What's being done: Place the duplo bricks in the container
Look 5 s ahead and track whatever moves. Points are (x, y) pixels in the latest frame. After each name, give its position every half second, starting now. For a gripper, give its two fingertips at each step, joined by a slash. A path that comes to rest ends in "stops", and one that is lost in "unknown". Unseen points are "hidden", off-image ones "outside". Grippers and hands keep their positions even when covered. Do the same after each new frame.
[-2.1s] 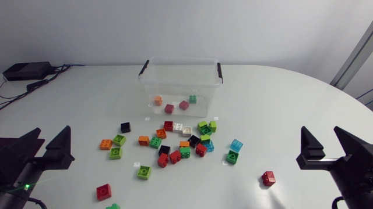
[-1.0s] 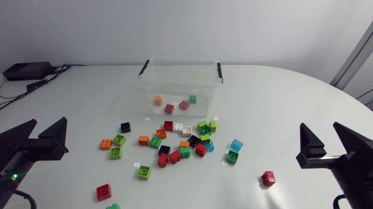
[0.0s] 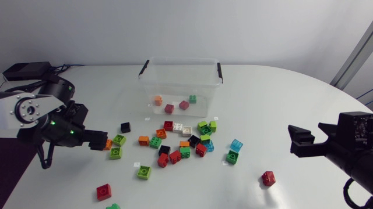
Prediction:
orange duplo brick: (105, 144) (105, 144) (105, 144) (105, 145) (103, 142) (100, 139) (99, 135) (112, 105) (137, 82) (154, 73) (163, 104)
red duplo brick: (268, 178) (268, 178) (268, 178) (268, 178) (268, 178) (268, 178) (268, 178) (269, 178) (269, 171) (251, 139) (240, 109)
robot's left gripper: (83, 146)/(107, 149) (93, 147)/(114, 149) (96, 147)/(113, 149) (101, 146)/(112, 147) (102, 148)/(110, 149) (97, 141)/(105, 142) (95, 137)/(104, 138) (109, 107)/(117, 108) (132, 86)/(141, 86) (151, 70)/(159, 70) (146, 71)/(165, 74)
robot's right gripper: (285, 129)/(316, 128) (282, 137)/(313, 136) (278, 142)/(306, 142) (276, 151)/(304, 151) (276, 163)/(303, 161) (263, 177)/(286, 173) (261, 180)/(279, 179) (262, 183)/(272, 182) (264, 176)/(271, 176) (246, 145)/(253, 144) (234, 113)/(240, 113)

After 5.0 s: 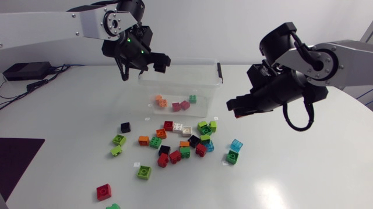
red duplo brick: (241, 111) (225, 85) (210, 72) (200, 82) (196, 110) stops
orange duplo brick: (144, 140) (144, 140) (144, 140) (144, 140) (144, 140) (144, 140) (142, 137) (140, 127) (143, 102) (151, 73) (159, 68)
robot's left gripper: (148, 71)/(166, 74) (124, 71)/(145, 82) (131, 106)/(142, 125) (141, 126)/(142, 150) (141, 134)/(138, 155) (146, 136)/(143, 153) (144, 142)/(143, 148) (140, 126)/(140, 132) (141, 103)/(143, 109) (149, 73)/(153, 77) (156, 65)/(161, 68)
robot's right gripper: (235, 116)/(241, 115) (219, 86)/(225, 86) (204, 74)/(210, 74) (192, 72)/(202, 71) (192, 63)/(216, 59) (209, 100)/(234, 91) (228, 133)/(248, 121) (234, 143)/(249, 132) (233, 151)/(245, 140) (232, 152)/(240, 145) (234, 148)/(238, 145)

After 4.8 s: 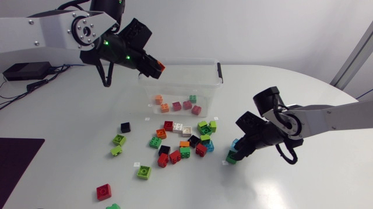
orange duplo brick: (159, 67) (160, 71) (170, 93) stops
translucent blue duplo brick: (237, 145) (231, 127) (217, 83) hidden hidden (201, 98) stops
robot's left gripper: (156, 69)/(160, 73) (156, 66)/(164, 70) (119, 58)/(138, 65) (105, 107)/(121, 119) (99, 131)/(113, 151) (108, 137)/(120, 160) (110, 143)/(121, 164) (110, 147)/(117, 161) (115, 159)/(118, 165) (114, 147)/(117, 153) (111, 145)/(119, 158)
robot's right gripper: (235, 151)/(239, 147) (229, 134)/(233, 130) (213, 91)/(219, 88) (201, 77)/(207, 75) (196, 74)/(201, 72) (187, 75)/(205, 68) (198, 85)/(221, 75) (218, 120)/(241, 108) (226, 153)/(244, 136) (234, 174)/(243, 155) (235, 175)/(245, 155)

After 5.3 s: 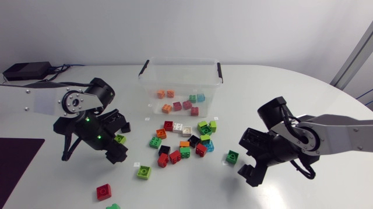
lime green duplo brick: hidden hidden hidden (119, 149) hidden hidden hidden (162, 106) (169, 102) stops
dark green duplo brick: (232, 157) (232, 157) (232, 157) (232, 157) (232, 157) (234, 152) (223, 117) (212, 90) (204, 74) (203, 87) (203, 101)
robot's left gripper: (113, 153)/(124, 163) (110, 150)/(123, 157) (115, 155)/(125, 160) (116, 151)/(123, 154) (127, 123)/(134, 127) (142, 92)/(148, 96) (153, 73)/(160, 76) (135, 66)/(152, 71) (102, 99)/(119, 108) (112, 114)/(123, 128) (123, 109)/(128, 125)
robot's right gripper: (238, 177)/(248, 157) (240, 181)/(250, 160) (241, 184)/(250, 163) (235, 173)/(244, 154) (228, 167)/(235, 153) (230, 159)/(234, 152) (219, 124)/(224, 118) (208, 94)/(214, 90) (198, 74)/(204, 71) (195, 71)/(202, 68) (192, 74)/(209, 66)

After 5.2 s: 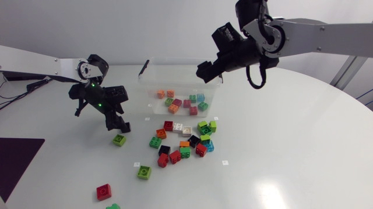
black duplo brick: (125, 127) (125, 128) (125, 129) (124, 126) (121, 120) (119, 120) (119, 120) (118, 119) (122, 109) (136, 84) (154, 80)
robot's left gripper: (124, 115)/(127, 131) (126, 121)/(127, 136) (126, 128)/(127, 134) (124, 125)/(124, 132) (120, 121)/(121, 128) (119, 121)/(120, 128) (119, 122)/(119, 129) (117, 119)/(118, 127) (121, 114)/(122, 121) (134, 86)/(137, 93) (155, 68)/(160, 72)
robot's right gripper: (195, 78)/(214, 68) (209, 114)/(227, 100) (208, 148)/(224, 131) (204, 162)/(217, 145) (196, 161)/(206, 147) (192, 165)/(201, 152) (201, 153)/(214, 139) (197, 168)/(211, 150) (194, 160)/(203, 149) (208, 146)/(218, 135) (204, 114)/(216, 105)

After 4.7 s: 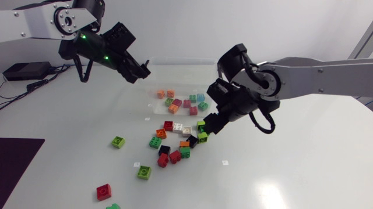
red duplo brick: (194, 110) (194, 110) (195, 109) (195, 109) (195, 109) (198, 109) (203, 109) stops
black duplo brick: (144, 71) (161, 86) (162, 107) stops
red duplo brick: hidden hidden (197, 81) (194, 72) hidden (186, 86) (180, 108) stops
translucent blue duplo brick: hidden hidden (205, 78) hidden hidden hidden (194, 91) stops
robot's left gripper: (143, 73)/(147, 79) (153, 68)/(163, 76) (106, 61)/(123, 73) (96, 100)/(111, 112) (96, 119)/(110, 132) (103, 130)/(115, 143) (110, 135)/(123, 148) (118, 140)/(127, 147) (115, 141)/(121, 146) (104, 129)/(110, 134) (99, 124)/(106, 129)
robot's right gripper: (207, 130)/(219, 121) (198, 99)/(211, 92) (190, 82)/(203, 77) (186, 71)/(199, 67) (184, 60)/(198, 56) (183, 62)/(203, 57) (203, 57)/(228, 51) (214, 105)/(237, 97) (204, 127)/(224, 119) (200, 132)/(219, 125) (200, 134)/(217, 128)

